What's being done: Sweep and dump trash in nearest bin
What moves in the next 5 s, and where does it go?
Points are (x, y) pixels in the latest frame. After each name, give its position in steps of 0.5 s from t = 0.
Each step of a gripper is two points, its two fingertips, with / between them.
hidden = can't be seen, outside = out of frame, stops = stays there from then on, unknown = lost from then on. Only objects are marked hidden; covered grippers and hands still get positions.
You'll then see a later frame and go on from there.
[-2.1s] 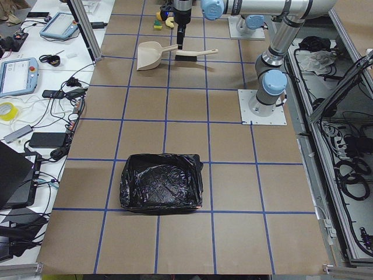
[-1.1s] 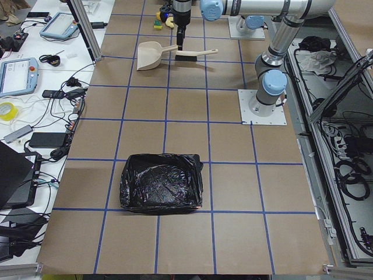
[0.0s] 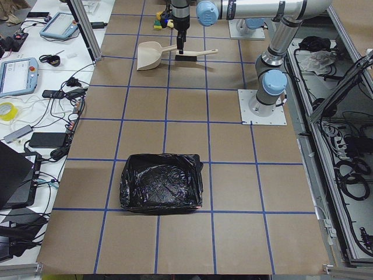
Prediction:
robot's left gripper: (182, 54)/(184, 43) (186, 52)/(189, 41) (193, 51)/(196, 40) (201, 53)/(203, 42) (205, 51)/(207, 41) (208, 51)/(210, 42) (207, 55)/(209, 46) (209, 58)/(211, 49) (211, 58)/(212, 52) (210, 55)/(210, 53) (212, 54)/(212, 52)
robot's right gripper: outside outside outside outside outside outside outside (156, 13)/(156, 6) (159, 31)/(159, 24) (165, 41)/(163, 33) (170, 48)/(168, 40)

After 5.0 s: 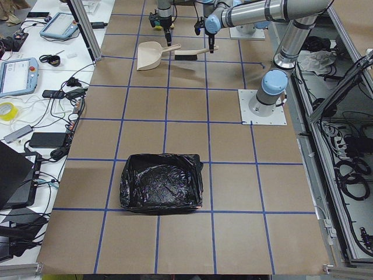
beige hand brush with black bristles: (192, 54) (185, 58) (179, 63) (173, 68) (168, 72) (163, 75) (161, 74) (159, 72) (156, 63) (154, 55) (153, 47)
beige dustpan: (152, 55) (152, 55) (152, 55) (152, 55) (152, 55) (152, 55) (150, 54) (149, 48) (150, 31) (151, 14) (153, 1)
robot's left gripper: (212, 54)/(212, 52) (216, 53)/(216, 51) (212, 56)/(212, 54) (198, 67)/(198, 63) (193, 74)/(193, 71) (188, 75)/(188, 71) (187, 75)/(187, 71) (185, 74)/(185, 71) (183, 72)/(183, 69) (179, 60)/(178, 56) (177, 48)/(177, 45)
robot's right gripper: (170, 48)/(168, 40) (175, 52)/(172, 44) (176, 54)/(174, 47) (175, 55)/(173, 49) (174, 54)/(173, 49) (174, 53)/(173, 49) (174, 53)/(173, 50) (168, 42)/(168, 39) (163, 10)/(162, 7) outside outside

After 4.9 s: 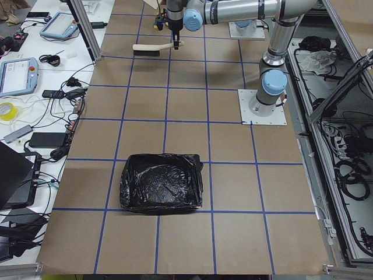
beige hand brush with black bristles: (152, 49) (155, 41) (159, 35) (164, 31) (165, 28) (165, 26) (164, 23) (163, 21) (166, 15) (170, 9) (172, 11)
beige dustpan: (152, 1) (155, 0) (158, 1) (162, 2) (164, 4) (165, 6) (166, 8) (166, 10) stops
yellow and green sponge: (158, 24) (158, 24) (158, 24) (158, 24) (158, 24) (158, 23) (159, 20) (159, 17) (161, 17) stops
robot's left gripper: (177, 51)/(177, 47) (178, 43)/(178, 40) (182, 33)/(182, 30) (185, 28)/(185, 25) (186, 25)/(186, 23) (185, 24)/(184, 21) (182, 24)/(181, 21) (182, 18)/(181, 15) (187, 10)/(186, 7) (190, 2)/outside (191, 5)/(190, 2)

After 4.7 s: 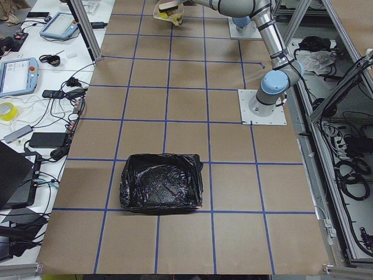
beige hand brush with black bristles: (171, 6) (172, 15) (176, 21) (181, 24) (179, 22) (174, 18) (169, 14) (167, 9) (166, 11) (165, 12) (162, 15)
robot's left gripper: (191, 3)/outside (191, 10)/(189, 7) (196, 21)/(194, 18) (199, 19)/(198, 17) (198, 15)/(196, 12) (193, 12)/(191, 9) (188, 11)/(187, 8) (186, 6)/(185, 3) (192, 1)/outside (191, 3)/outside (177, 16)/(177, 13)

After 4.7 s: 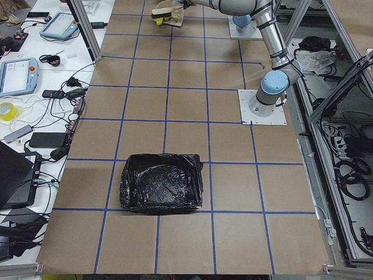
beige hand brush with black bristles: (165, 12) (160, 17) (155, 23) (152, 26) (155, 22) (158, 18) (155, 21) (151, 25) (148, 28) (162, 38) (179, 49)
yellow and green sponge: (159, 21) (159, 21) (159, 20) (159, 19) (160, 18) (161, 16) (161, 15) (160, 14) (160, 13) hidden hidden
robot's left gripper: (185, 10)/(184, 7) (173, 23)/(172, 20) (172, 29)/(171, 26) (171, 27)/(170, 24) (170, 23)/(170, 20) (177, 18)/(176, 15) (182, 12)/(181, 9) (176, 15)/(175, 12) (168, 25)/(167, 22) (182, 39)/(182, 36) (201, 49)/(201, 46)

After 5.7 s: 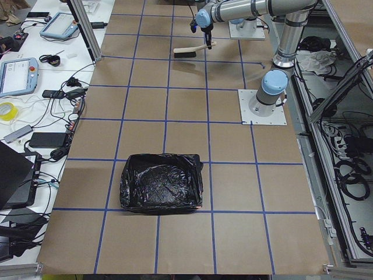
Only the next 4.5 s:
robot's left gripper: (210, 50)/(210, 48) (211, 52)/(212, 50) (210, 53)/(210, 51) (211, 54)/(211, 52) (212, 56)/(212, 54) (212, 56)/(212, 52) (204, 53)/(205, 44) (193, 50)/(194, 41) (175, 48)/(175, 39) (169, 52)/(170, 43)

